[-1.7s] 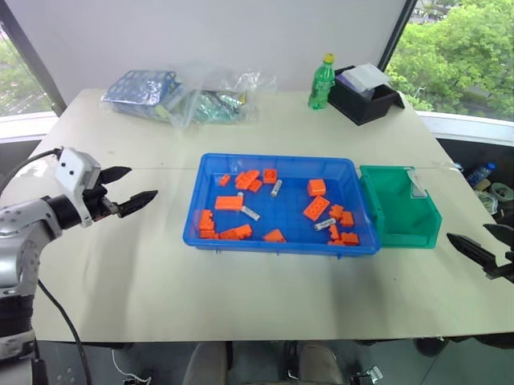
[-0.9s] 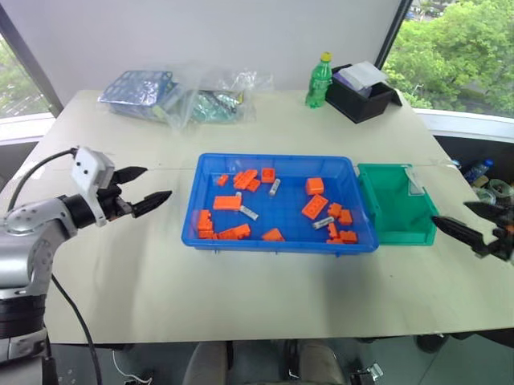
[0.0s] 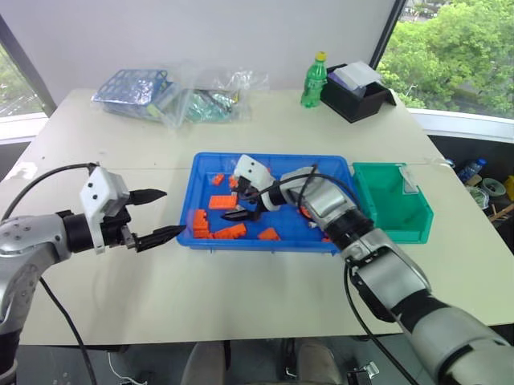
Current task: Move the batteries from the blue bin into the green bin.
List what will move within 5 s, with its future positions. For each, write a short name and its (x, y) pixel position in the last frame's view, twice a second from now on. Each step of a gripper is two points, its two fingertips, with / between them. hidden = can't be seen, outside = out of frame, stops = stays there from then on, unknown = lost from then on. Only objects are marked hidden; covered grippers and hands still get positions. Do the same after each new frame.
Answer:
grey battery: (234, 197) hidden hidden hidden (222, 202) (220, 203) (217, 204) (217, 203) (218, 203) (219, 202) (229, 193)
blue plastic bin: (274, 202) (270, 202) (266, 203) (264, 205) stops
long orange brick: (222, 202) (215, 209) (208, 215) (205, 218) stops
square orange brick: (264, 174) (261, 174) (257, 175) (255, 175) hidden (251, 179) hidden hidden hidden (253, 179) hidden
left gripper: (167, 193)/(186, 226) (168, 188)/(188, 221) (168, 183)/(189, 216) (170, 180)/(191, 212) (173, 177)/(193, 209) (175, 177)/(195, 210) (174, 180)/(193, 213) (172, 179)/(190, 212) (172, 175)/(190, 208) (173, 170)/(191, 203) (180, 171)/(198, 204)
right gripper: (221, 217)/(233, 189) (215, 224)/(226, 197) (208, 232)/(219, 204) (209, 223)/(221, 196) (215, 208)/(228, 181) (219, 203)/(235, 175) (215, 202)/(233, 174) (210, 205)/(226, 181) (214, 205)/(225, 189) (217, 206)/(224, 197) (234, 198)/(240, 190)

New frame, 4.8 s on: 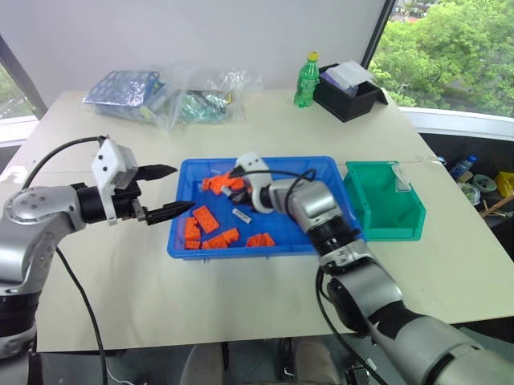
grey battery: (229, 193) hidden hidden hidden hidden hidden (373, 220) hidden hidden hidden hidden
grey battery: (242, 216) (242, 216) (242, 216) (243, 216) (290, 200) (337, 185) (373, 185) hidden hidden hidden (382, 196)
square orange brick: hidden hidden hidden (255, 180) (255, 180) (255, 180) (254, 180) (257, 180) (254, 180) (246, 180) (241, 180)
left gripper: (177, 170)/(196, 203) (185, 172)/(202, 205) (192, 173)/(208, 207) (197, 176)/(211, 210) (200, 174)/(215, 208) (203, 172)/(219, 206) (207, 168)/(223, 203) (203, 167)/(220, 201) (199, 166)/(216, 200) (199, 165)/(217, 199) (202, 164)/(219, 197)
right gripper: (228, 197)/(233, 191) (242, 198)/(251, 189) (257, 198)/(269, 188) (250, 214)/(267, 199) (292, 202)/(306, 191) (335, 189)/(345, 182) (356, 190)/(363, 186) (297, 187)/(303, 183) (268, 192)/(274, 189) (259, 194)/(265, 191) (263, 187)/(269, 184)

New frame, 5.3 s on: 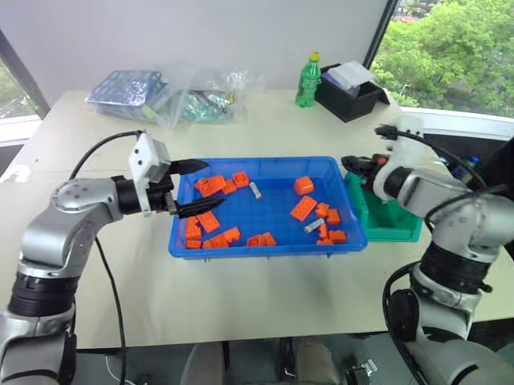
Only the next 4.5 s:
grey battery: (255, 190) (258, 190) (258, 189) (293, 171) (391, 171) hidden hidden (385, 219) stops
grey battery: (314, 225) (313, 226) (312, 226) (315, 227) (316, 225) (319, 225) (320, 226) (320, 226) (319, 211) (384, 171)
left gripper: (209, 164)/(226, 199) (209, 167)/(226, 201) (206, 167)/(224, 201) (211, 167)/(227, 201) (226, 172)/(239, 207) (239, 176)/(250, 214) (246, 179)/(256, 220) (243, 177)/(255, 218) (244, 169)/(256, 210) (247, 176)/(257, 216)
right gripper: (341, 160)/(347, 156) (277, 189)/(289, 172) (250, 195)/(261, 182) (287, 175)/(294, 169) (385, 177)/(393, 172) (338, 209)/(349, 192) (312, 231)/(322, 208) (314, 233)/(317, 217) (308, 216)/(310, 209) (368, 163)/(374, 158)

